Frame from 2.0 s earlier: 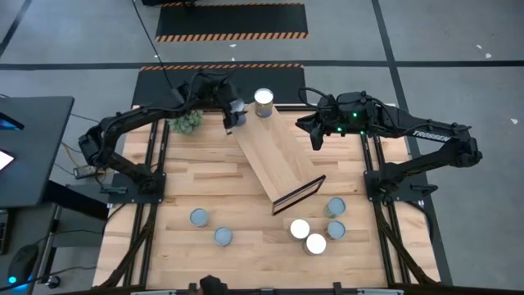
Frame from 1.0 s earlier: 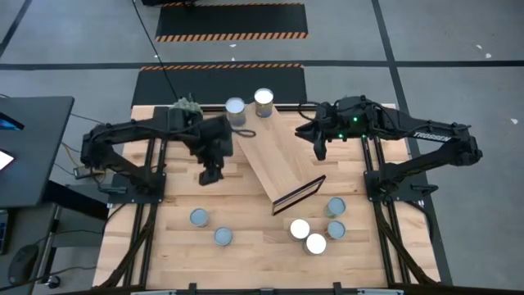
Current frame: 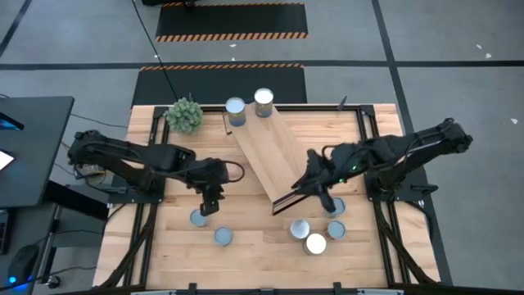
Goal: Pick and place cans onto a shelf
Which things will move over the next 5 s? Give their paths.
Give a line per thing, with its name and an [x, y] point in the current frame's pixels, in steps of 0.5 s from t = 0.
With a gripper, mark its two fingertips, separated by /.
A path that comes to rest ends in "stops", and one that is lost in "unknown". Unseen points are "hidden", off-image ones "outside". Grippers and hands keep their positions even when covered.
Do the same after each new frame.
robot's right gripper: [293, 193]/[292, 188] [281, 203]/[281, 198] [284, 211]/[285, 207] [317, 224]/[319, 219] [318, 245]/[318, 229] [311, 252]/[308, 235] [313, 257]/[309, 234] [315, 259]/[312, 234] stops

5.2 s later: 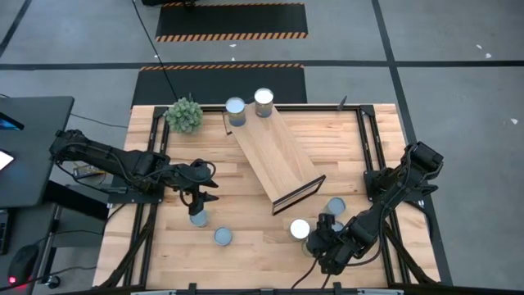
can with green label: [313, 246] [309, 229] [305, 211] [300, 187] [289, 137] [283, 117] [279, 116] [280, 119] stops
robot's left gripper: [218, 187]/[219, 199] [218, 187]/[219, 199] [218, 187]/[219, 199] [219, 186]/[220, 196] [220, 179]/[223, 189] [218, 161]/[223, 172] [218, 161]/[223, 172] [218, 161]/[223, 172] [218, 161]/[223, 172] [218, 161]/[223, 172] [217, 166]/[221, 175]
robot's right gripper: [313, 255]/[313, 236] [315, 254]/[314, 234] [320, 233]/[320, 212] [302, 197]/[305, 175] [283, 139]/[290, 119] [278, 119]/[282, 101] [279, 122]/[283, 106] [278, 127]/[282, 109] [278, 127]/[282, 107] [273, 123]/[278, 103] [281, 122]/[285, 101]

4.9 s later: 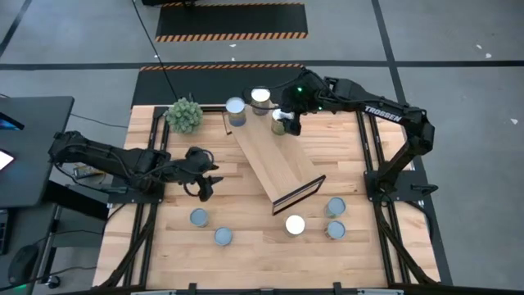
robot's left gripper: [219, 168]/[223, 178] [217, 164]/[221, 172] [217, 166]/[221, 174] [216, 186]/[217, 194] [216, 184]/[218, 192] [218, 177]/[221, 184] stops
robot's right gripper: [278, 120]/[282, 99] [289, 126]/[295, 106] [283, 119]/[290, 100] [289, 126]/[295, 106] [279, 171]/[287, 150] [288, 224]/[295, 201] [292, 238]/[301, 215] [288, 237]/[298, 216] [287, 233]/[297, 211] stops

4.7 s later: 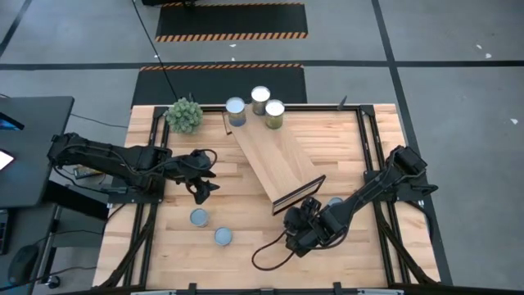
can with yellow-green label: [295, 225] [295, 225] hidden [262, 217] [261, 177] [256, 145] [253, 136] [254, 130] stops
robot's left gripper: [216, 177]/[220, 187] [216, 177]/[220, 187] [216, 176]/[220, 186] [216, 175]/[220, 186] [215, 166]/[219, 176] [216, 157]/[221, 167] stops
robot's right gripper: [286, 233]/[296, 212] [289, 231]/[296, 215] [285, 242]/[288, 222] [266, 232]/[266, 210] [263, 185]/[262, 164] [257, 151]/[254, 132] [251, 139]/[250, 121] [251, 137]/[250, 119] [251, 136]/[250, 117] [247, 134]/[247, 113] [258, 133]/[257, 112]

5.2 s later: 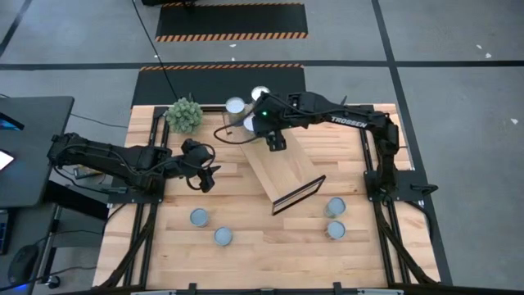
robot's left gripper: [215, 157]/[221, 166] [215, 157]/[221, 166] [216, 157]/[221, 167] [213, 183]/[214, 193] stops
robot's right gripper: [265, 134]/[262, 113] [259, 130]/[258, 110] [258, 128]/[258, 108] [254, 142]/[253, 120] [252, 191]/[249, 169] [294, 220]/[295, 197] [308, 207]/[314, 189] [321, 204]/[332, 188] [326, 206]/[339, 189] [328, 210]/[340, 194] [326, 213]/[337, 199]

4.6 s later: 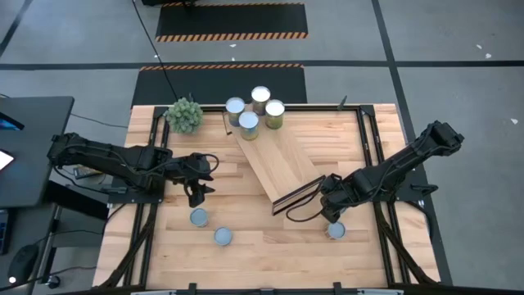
can with light blue label: [334, 208] [335, 209] [333, 206] [322, 190] [310, 168] [296, 146] [286, 133] stops
robot's right gripper: [327, 211]/[340, 196] [327, 212]/[337, 199] [329, 215]/[336, 202] [331, 206]/[335, 190] [307, 168]/[314, 153] [295, 151]/[301, 136] [283, 137]/[288, 123] [280, 135]/[286, 121] [279, 134]/[285, 118] [277, 128]/[285, 112] [276, 143]/[283, 126]

